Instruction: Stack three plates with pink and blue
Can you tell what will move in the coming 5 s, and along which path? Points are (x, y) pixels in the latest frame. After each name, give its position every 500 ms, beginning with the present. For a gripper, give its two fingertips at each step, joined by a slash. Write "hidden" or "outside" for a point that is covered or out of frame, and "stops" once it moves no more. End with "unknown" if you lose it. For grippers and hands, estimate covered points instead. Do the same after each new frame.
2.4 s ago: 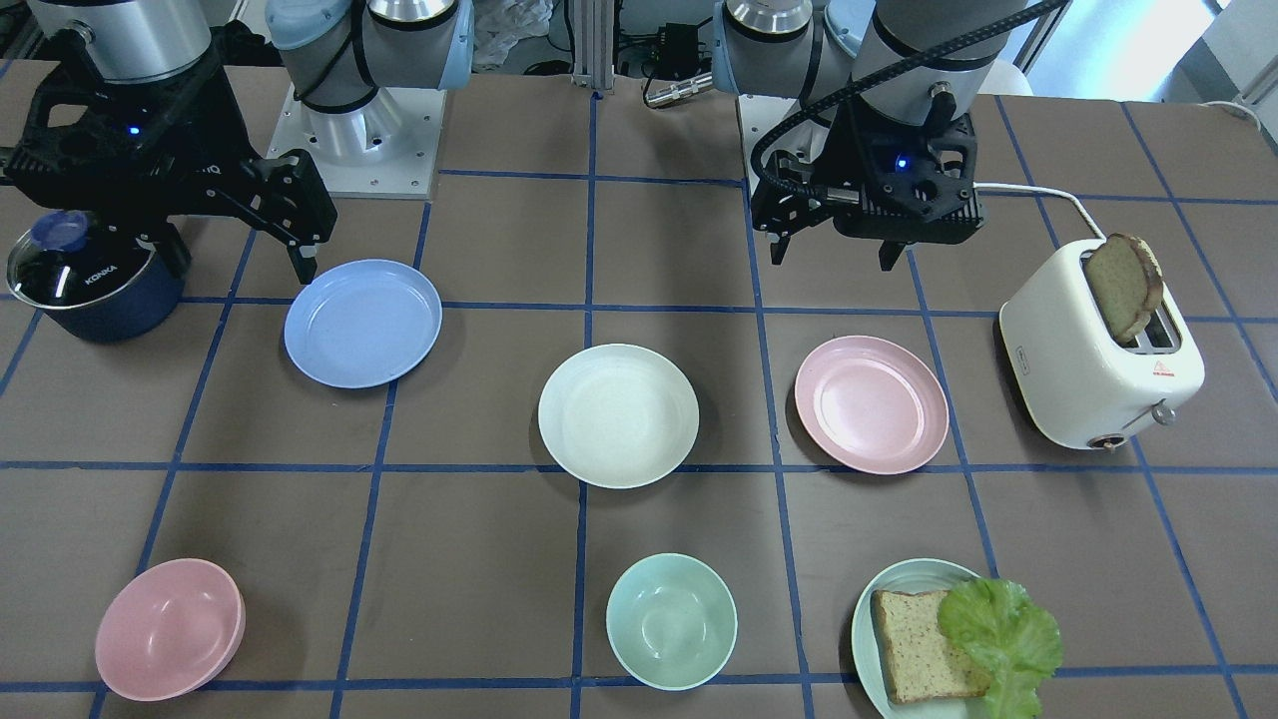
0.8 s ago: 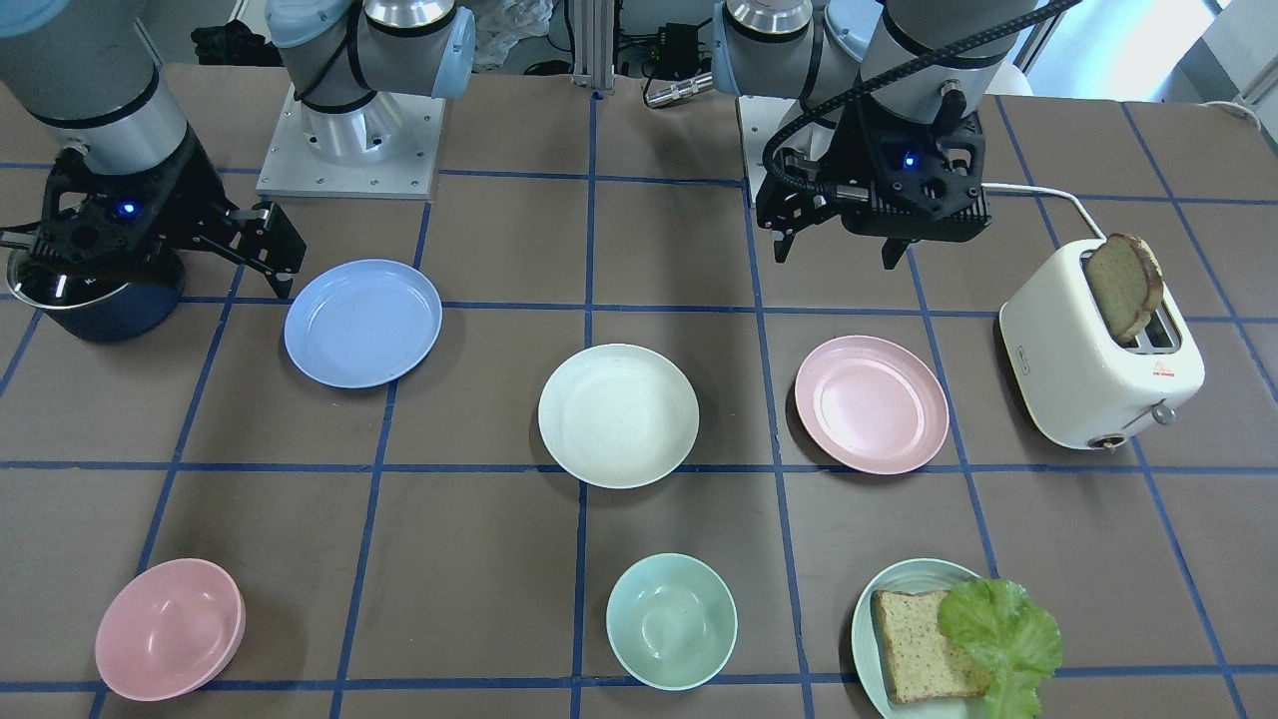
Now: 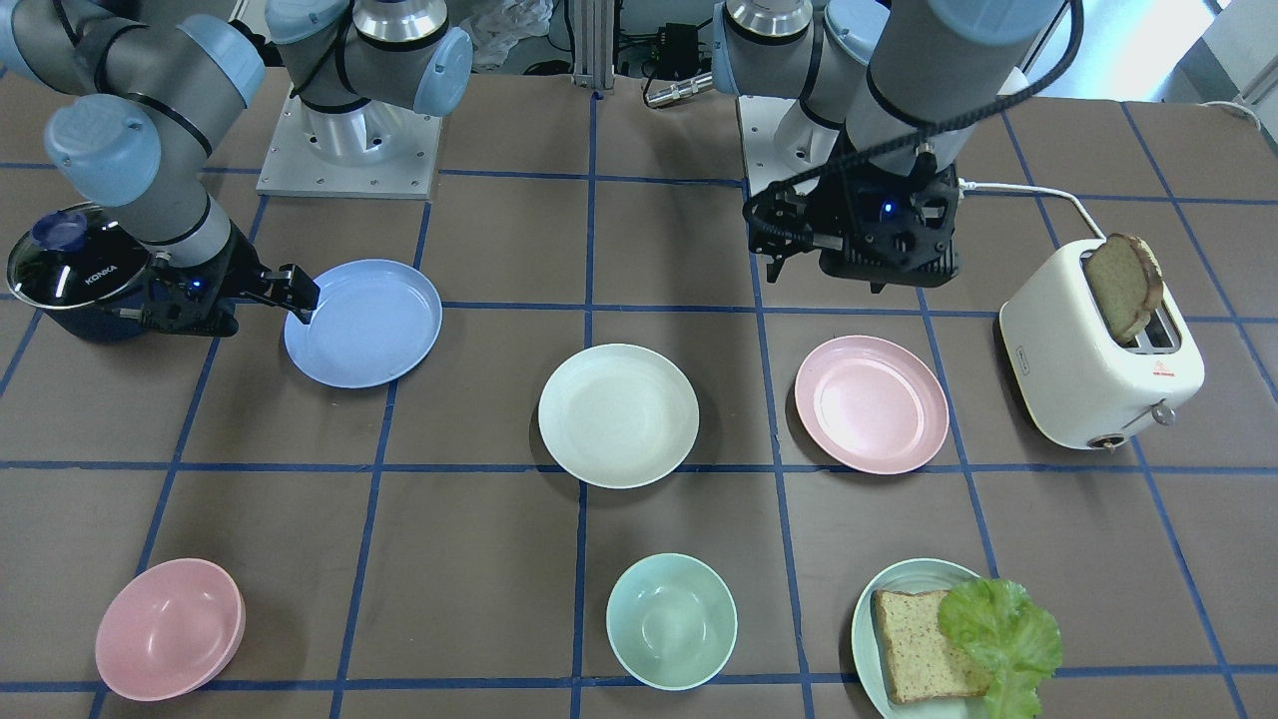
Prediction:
blue plate: (361, 324) (361, 324) (361, 324) (357, 329) (351, 336) (346, 343) (305, 342) (270, 352) (270, 367) (281, 382) (320, 398)
pink plate: (871, 403) (871, 403) (871, 403) (858, 411) (840, 420) (823, 429) (718, 401) (646, 388) (626, 394) (622, 405) (619, 413)
robot's left gripper: (871, 280)/(777, 272) (847, 363)/(768, 356) (847, 391)/(777, 384) (818, 400)/(784, 396) (806, 408)/(796, 407) (760, 413)/(755, 413) (656, 389)/(652, 389) (567, 372)/(563, 372) (559, 380)/(552, 380) (589, 376)/(533, 376) (668, 339)/(581, 332)
robot's right gripper: (307, 319)/(236, 316) (320, 318)/(253, 317) (326, 319)/(263, 318) (298, 328)/(282, 328) (295, 334)/(289, 334) (278, 341)/(274, 341) (233, 337)/(230, 337) (187, 342)/(184, 342) (162, 358)/(158, 358) (152, 365)/(148, 364) (236, 374)/(232, 373)

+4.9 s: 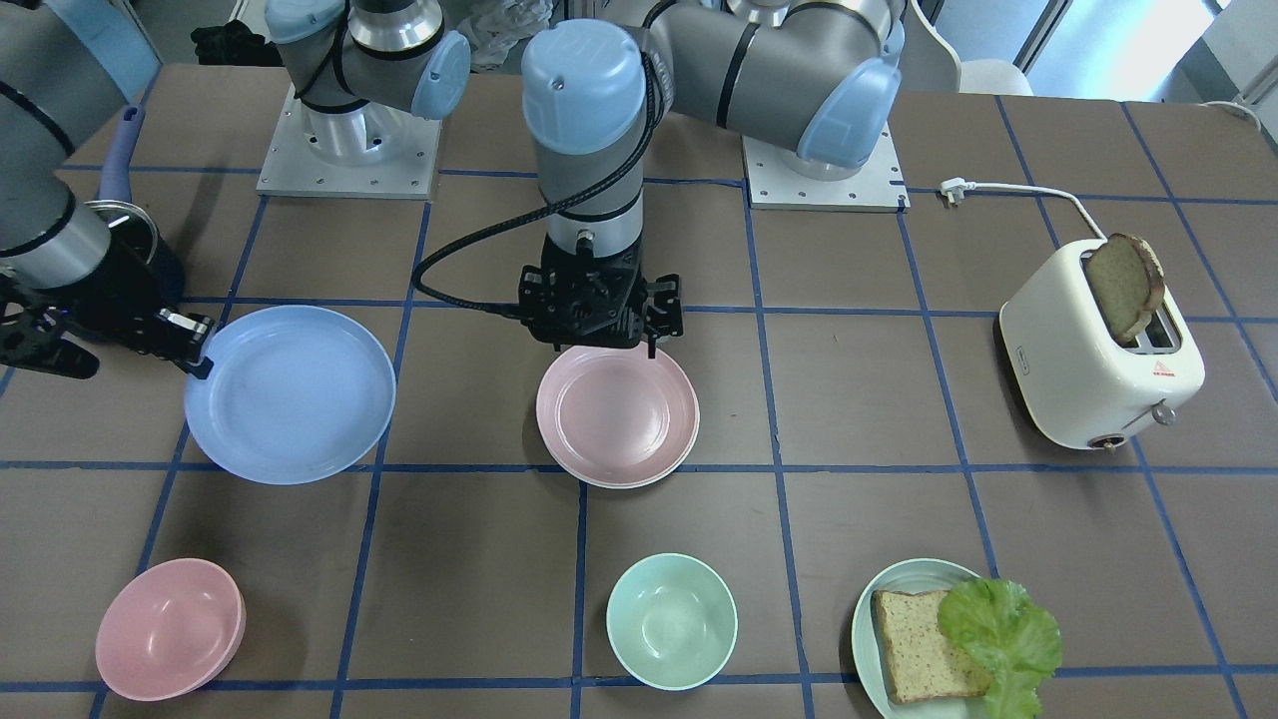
blue plate: (290, 393) (420, 412) (546, 429) (568, 423) (590, 417) (613, 412) stops
robot's left gripper: (646, 353)/(561, 348) (765, 294)/(672, 289) (842, 266)/(748, 267) (848, 263)/(753, 265) (849, 263)/(755, 265) (850, 263)/(756, 265) (851, 263)/(756, 265) (851, 263)/(756, 266) (857, 267)/(761, 270) (876, 259)/(779, 264) (891, 256)/(793, 257)
robot's right gripper: (204, 371)/(200, 371) (349, 382)/(345, 381) (471, 396)/(467, 394) (520, 382)/(517, 381) (539, 374)/(535, 373) (543, 379)/(538, 378) (546, 408)/(488, 392) (408, 437)/(314, 424) (266, 383)/(154, 375) (288, 278)/(177, 267) (302, 260)/(194, 247)

